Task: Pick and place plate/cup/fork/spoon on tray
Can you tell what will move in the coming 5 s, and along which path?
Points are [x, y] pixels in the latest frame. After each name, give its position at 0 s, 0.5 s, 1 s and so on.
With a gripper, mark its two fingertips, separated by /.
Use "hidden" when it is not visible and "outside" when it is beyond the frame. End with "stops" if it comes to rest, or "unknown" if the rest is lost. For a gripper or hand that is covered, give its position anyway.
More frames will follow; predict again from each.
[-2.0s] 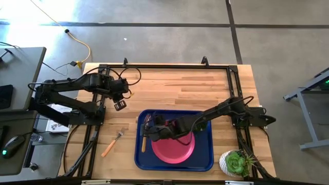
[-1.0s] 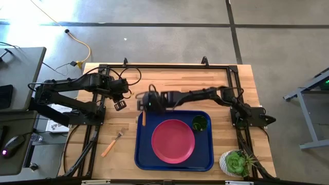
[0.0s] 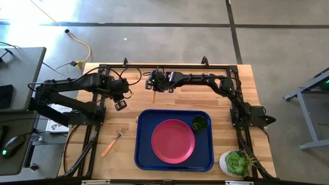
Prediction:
robot's left gripper: [121, 94]/[122, 97] [121, 94]/[122, 97] [121, 94]/[122, 97] [122, 94]/[123, 96] [123, 94]/[123, 96] [123, 94]/[124, 96] [127, 91]/[128, 93] [135, 89]/[138, 91] [146, 92]/[150, 93] [154, 94]/[157, 95] [154, 96]/[157, 97]
robot's right gripper: [154, 89]/[154, 89] [157, 92]/[157, 92] [158, 94]/[158, 94] [157, 94]/[159, 95] [157, 91]/[160, 91] [161, 83]/[165, 83] [175, 73]/[179, 72] [197, 56]/[202, 54] [211, 49]/[216, 47] stops

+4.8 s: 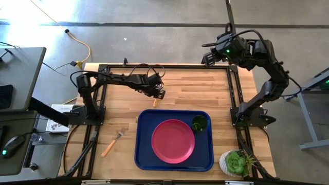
spoon with wooden handle: [157, 94] [157, 94] [157, 94] [157, 94] [157, 94] [155, 95] [152, 96] [145, 105] [142, 117] [141, 128] [144, 135]
robot's left gripper: [154, 95]/[157, 96] [154, 95]/[158, 96] [154, 94]/[158, 95] [154, 96]/[158, 97] [153, 95]/[155, 96] [152, 96]/[153, 97] [151, 95]/[152, 95] [143, 105]/[144, 105] [141, 118]/[142, 119] [139, 126]/[141, 127] [143, 136]/[144, 136]
robot's right gripper: [211, 49]/[215, 47] [210, 51]/[214, 49] [210, 51]/[214, 49] [209, 50]/[214, 49] [209, 51]/[213, 49] [209, 51]/[213, 49] [209, 52]/[213, 50] [209, 52]/[213, 50] [207, 55]/[210, 54] [205, 57]/[209, 57] [201, 63]/[205, 63]

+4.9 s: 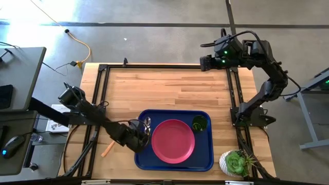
spoon with wooden handle: [143, 134] [144, 139] stops
robot's left gripper: [143, 135]/[144, 135] [144, 140]/[146, 140] [144, 142]/[146, 142] [143, 142]/[145, 142] [142, 142]/[145, 142] [141, 142]/[144, 142] [142, 142]/[144, 142] [142, 141]/[145, 141] [144, 143]/[147, 143] [146, 145]/[147, 145] [147, 146]/[147, 146]
robot's right gripper: [202, 63]/[205, 62] [200, 67]/[204, 66] [200, 70]/[203, 68] stops

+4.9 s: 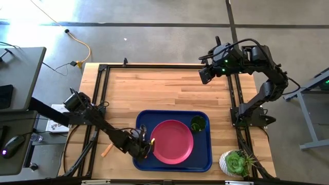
robot's left gripper: [147, 146]/[147, 146] [146, 145]/[146, 145] [146, 144]/[146, 144] [145, 145]/[146, 145] [144, 146]/[144, 146] [145, 146]/[145, 146] [141, 141]/[141, 141] [138, 126]/[138, 126] [127, 114]/[127, 114] [125, 106]/[127, 107] [125, 103]/[127, 104]
robot's right gripper: [199, 71]/[202, 69] [199, 71]/[202, 69] [199, 71]/[202, 69] [199, 71]/[202, 69] [199, 71]/[202, 69] [199, 71]/[202, 69] [199, 73]/[202, 72] [196, 99]/[199, 97] [203, 114]/[206, 111] [205, 117]/[208, 115] [202, 118]/[204, 115]

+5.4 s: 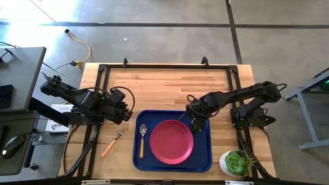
robot's left gripper: [125, 103]/[127, 104] [125, 103]/[127, 104] [125, 102]/[127, 104] [125, 102]/[127, 104] [125, 102]/[127, 104] [125, 102]/[127, 104] [125, 102]/[127, 104] [126, 106]/[128, 107] [138, 122]/[140, 123] [146, 128]/[148, 129] [147, 132]/[149, 133]
robot's right gripper: [200, 118]/[203, 115] [201, 120]/[203, 117] [203, 116]/[203, 116] [204, 114]/[204, 114] [203, 116]/[203, 116] [203, 116]/[203, 116] [203, 115]/[204, 114] [202, 111]/[203, 110] [195, 107]/[196, 106] [192, 104]/[194, 103] [193, 104]/[194, 103]

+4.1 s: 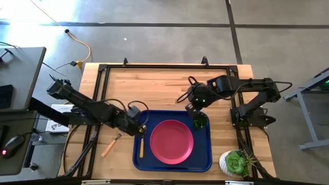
robot's left gripper: [141, 124]/[142, 125] [146, 129]/[148, 130] [147, 132]/[149, 133] [149, 130]/[150, 131] [149, 128]/[150, 130] [150, 129]/[152, 131] [152, 131]/[154, 132] [154, 132]/[156, 133] [151, 130]/[152, 131] [135, 126]/[137, 128] [118, 129]/[120, 131]

